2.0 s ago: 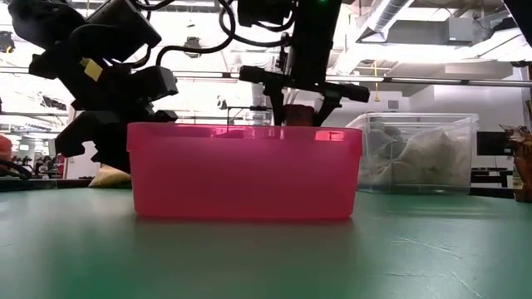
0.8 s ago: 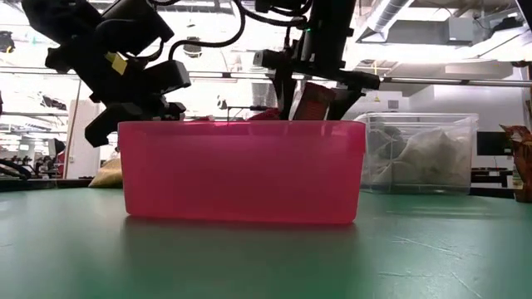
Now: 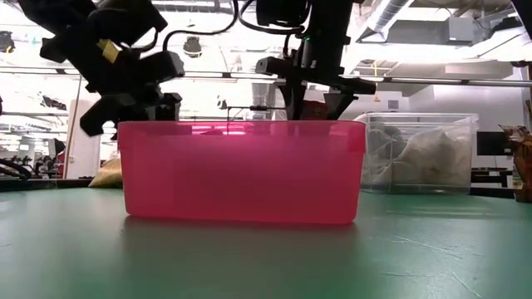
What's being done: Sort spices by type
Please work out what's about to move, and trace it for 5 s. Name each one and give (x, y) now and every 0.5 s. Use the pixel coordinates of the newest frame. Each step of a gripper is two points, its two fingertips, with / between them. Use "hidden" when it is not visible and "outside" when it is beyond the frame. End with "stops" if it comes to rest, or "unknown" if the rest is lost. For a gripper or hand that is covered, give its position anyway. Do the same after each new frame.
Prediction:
red spice tin: (313, 125) (318, 118) (334, 114) (359, 127) (372, 142) (368, 129) (340, 101) (316, 81) (312, 94) (308, 106) (305, 110)
robot's left gripper: (191, 152)/(178, 162) (190, 133)/(177, 139) (187, 131)/(174, 138) (183, 134)/(169, 139) (192, 121)/(174, 121) (232, 107)/(221, 103) (241, 136)/(237, 143) (236, 134)/(232, 145) (235, 134)/(232, 146) (233, 135)/(228, 149) (231, 129)/(224, 142)
robot's right gripper: (294, 133)/(324, 137) (301, 134)/(326, 137) (311, 109)/(332, 110) (336, 144)/(355, 139) (353, 146)/(372, 145) (356, 144)/(374, 145) (355, 104)/(366, 111) (309, 76)/(315, 89) (302, 105)/(303, 109) (304, 109)/(300, 109) (304, 128)/(300, 125)

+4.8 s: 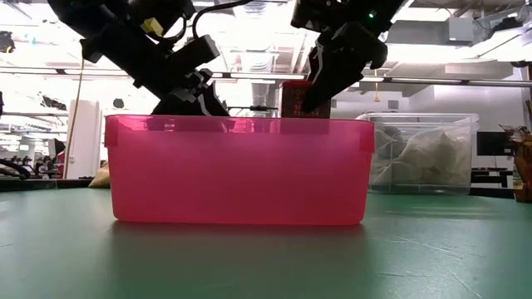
red spice tin: (305, 113) (305, 107) (305, 100) (302, 92) (302, 112) (305, 127) (308, 140) (312, 152) stops
robot's left gripper: (231, 131)/(225, 144) (233, 127)/(225, 141) (234, 125)/(227, 139) (233, 126)/(226, 140) (233, 127)/(225, 140) (232, 129)/(222, 144) (231, 130)/(221, 145) (240, 109)/(228, 122) (238, 109)/(226, 122) (233, 116)/(218, 129) (219, 92)/(201, 97)
robot's right gripper: (304, 114)/(300, 112) (305, 128)/(303, 128) (302, 104)/(297, 103) (295, 91)/(292, 98) (297, 118)/(296, 124) (310, 143)/(306, 142) (304, 137)/(302, 146) (308, 114)/(308, 120) (309, 139)/(311, 141) (310, 132)/(314, 136) (327, 100)/(333, 107)

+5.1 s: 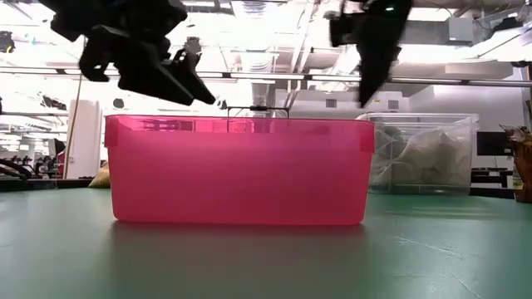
brown taco seasoning packet: (525, 164) (525, 164) (525, 164) (527, 164) (443, 118) (365, 81) (322, 115) (302, 127) (298, 125) stops
robot's left gripper: (213, 99)/(193, 102) (204, 109)/(181, 111) (200, 116)/(178, 120) (203, 114)/(184, 119) (192, 118)/(171, 119) (168, 107)/(142, 98) (156, 106)/(130, 98) (157, 98)/(129, 91) (159, 78)/(132, 69) (146, 76)/(118, 60) (146, 86)/(122, 73)
robot's right gripper: (353, 104)/(357, 110) (464, 111)/(449, 111) outside/(518, 136) outside (444, 109)/(444, 109) (373, 41)/(373, 41) (313, 76)/(312, 76) (297, 88)/(295, 91) (291, 35)/(290, 49) (302, 52)/(306, 68) (332, 96)/(335, 108)

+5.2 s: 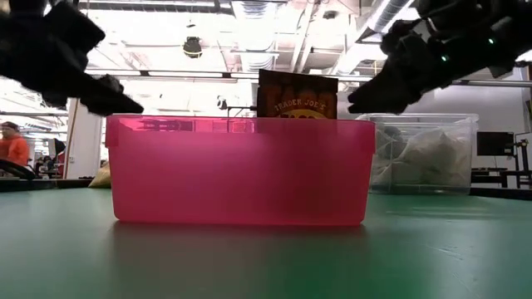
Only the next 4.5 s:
robot's left gripper: (142, 104)/(118, 93) (133, 97)/(107, 87) (121, 87)/(92, 73) (105, 79)/(63, 65) (109, 81)/(71, 65) (111, 73)/(72, 56) stops
robot's right gripper: (346, 98)/(347, 110) (377, 88)/(374, 103) (393, 90)/(385, 108) (397, 77)/(386, 96) (418, 37)/(403, 63) (425, 70)/(412, 91) (428, 80)/(418, 105) stops

